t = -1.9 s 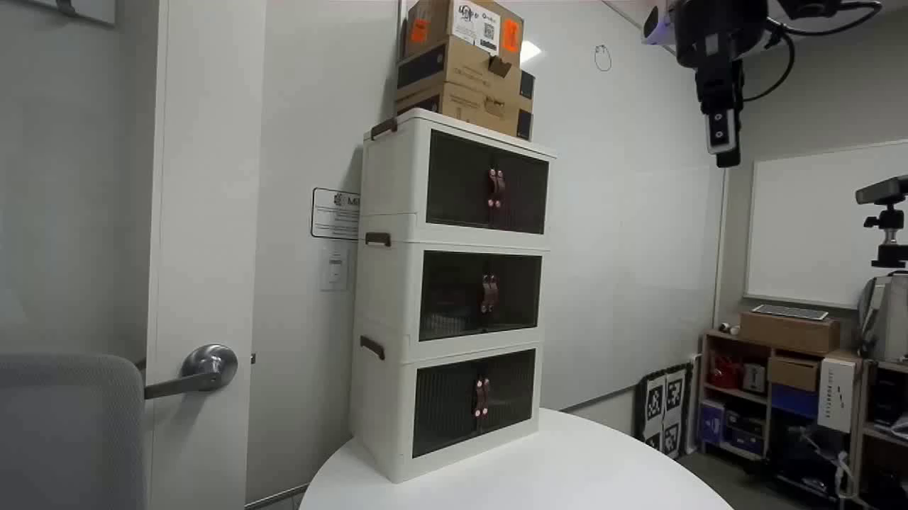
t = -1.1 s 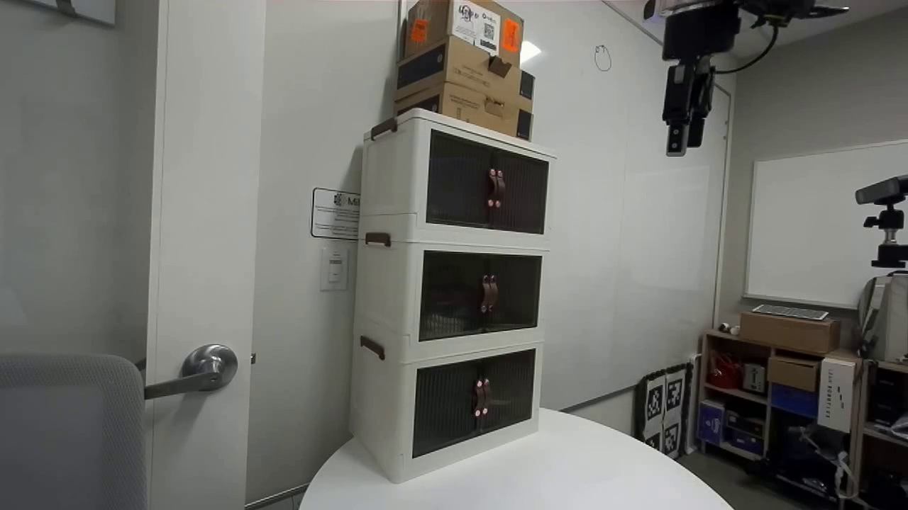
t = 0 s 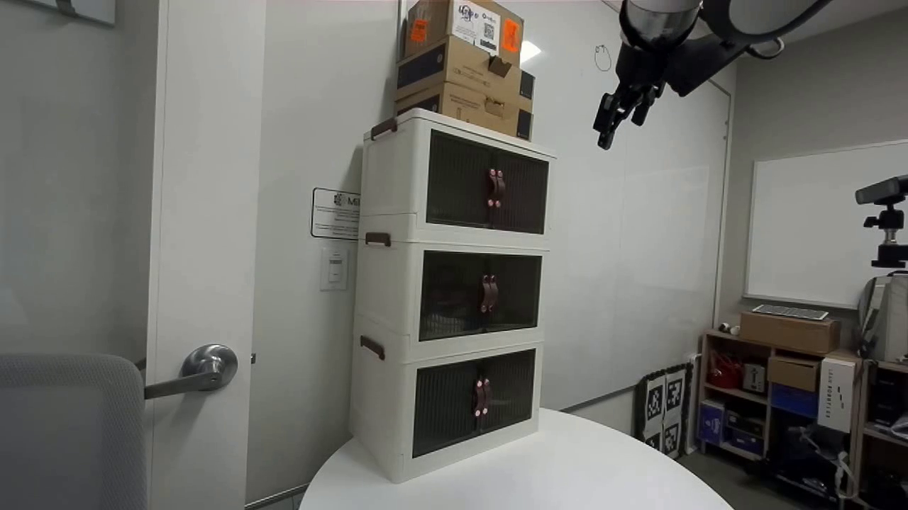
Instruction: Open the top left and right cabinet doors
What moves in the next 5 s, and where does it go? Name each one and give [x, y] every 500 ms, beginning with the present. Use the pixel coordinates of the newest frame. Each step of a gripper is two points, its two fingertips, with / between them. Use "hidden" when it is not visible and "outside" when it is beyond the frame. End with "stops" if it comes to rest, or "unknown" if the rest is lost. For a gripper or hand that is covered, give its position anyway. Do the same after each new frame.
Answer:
gripper: [633, 122]/[602, 145] [612, 155]/[580, 173] [610, 156]/[577, 173] [603, 160]/[568, 179] [565, 158]/[531, 177] [535, 160]/[502, 177] [525, 160]/[494, 175] [515, 172]/[484, 186] [502, 180]/[487, 187] [499, 185]/[497, 186] [500, 185]/[498, 186]

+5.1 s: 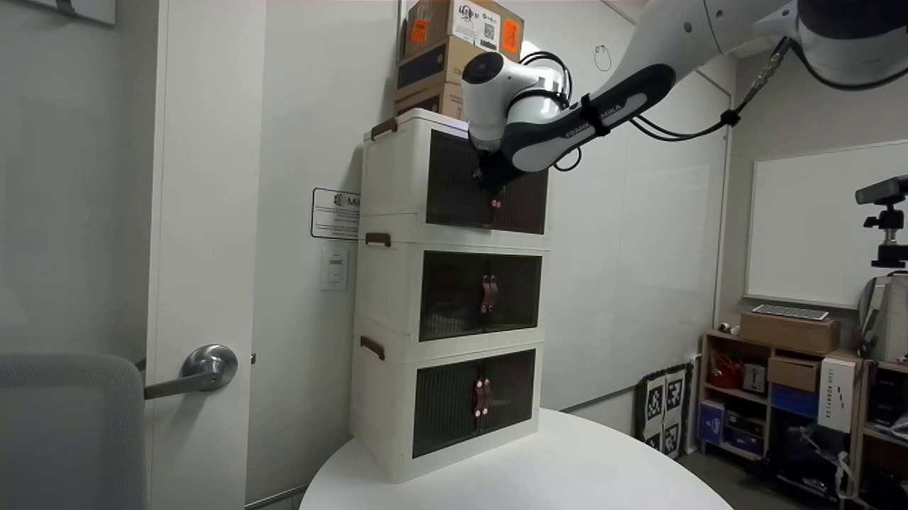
gripper: [501, 186]/[499, 187] [511, 183]/[508, 185] [517, 180]/[515, 181] [513, 172]/[510, 174] [490, 163]/[487, 165] [484, 180]/[462, 193] [475, 217]/[433, 242] [457, 206]/[408, 226] [481, 177]/[432, 179] [516, 160]/[477, 140] [599, 159]/[568, 138]

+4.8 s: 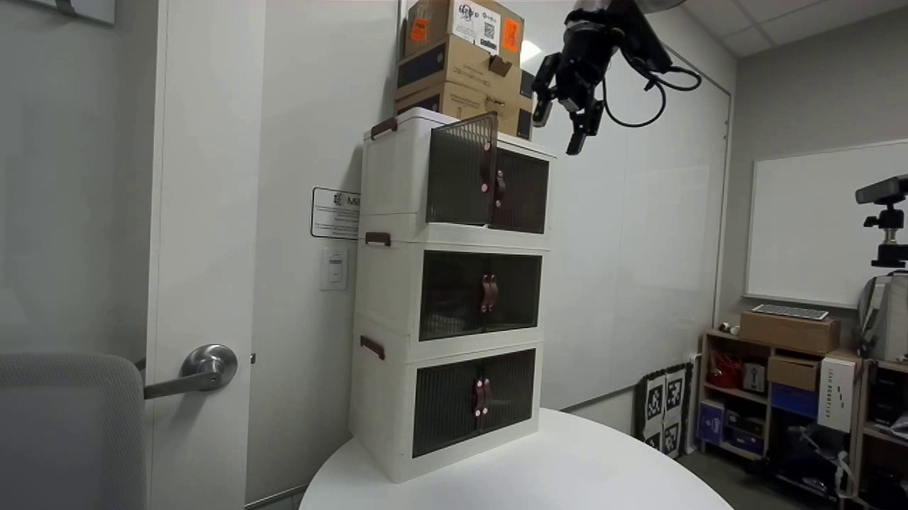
gripper: [569, 157]/[538, 132] [631, 164]/[599, 151] [609, 186]/[579, 184] [557, 188]/[531, 183] [529, 173]/[507, 161] [526, 186]/[507, 175] [513, 197]/[496, 188] [505, 198]/[489, 190] [502, 197]/[490, 192] [495, 191]/[488, 189] [494, 191]/[492, 190]

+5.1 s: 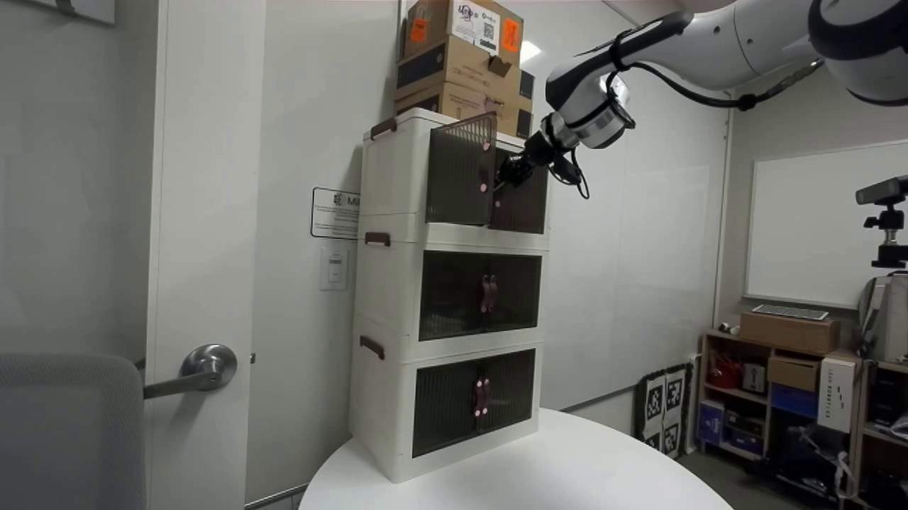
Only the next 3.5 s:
dark translucent ribbed cabinet door: [519, 191] [522, 191] [528, 191] [540, 190] [557, 192] [573, 194] stops
gripper: [494, 191]/[492, 191] [495, 190]/[493, 190] [507, 189]/[506, 188] [530, 189]/[526, 187] [574, 182]/[556, 175] [615, 162]/[588, 153] [627, 151]/[599, 145] [626, 133]/[595, 129]

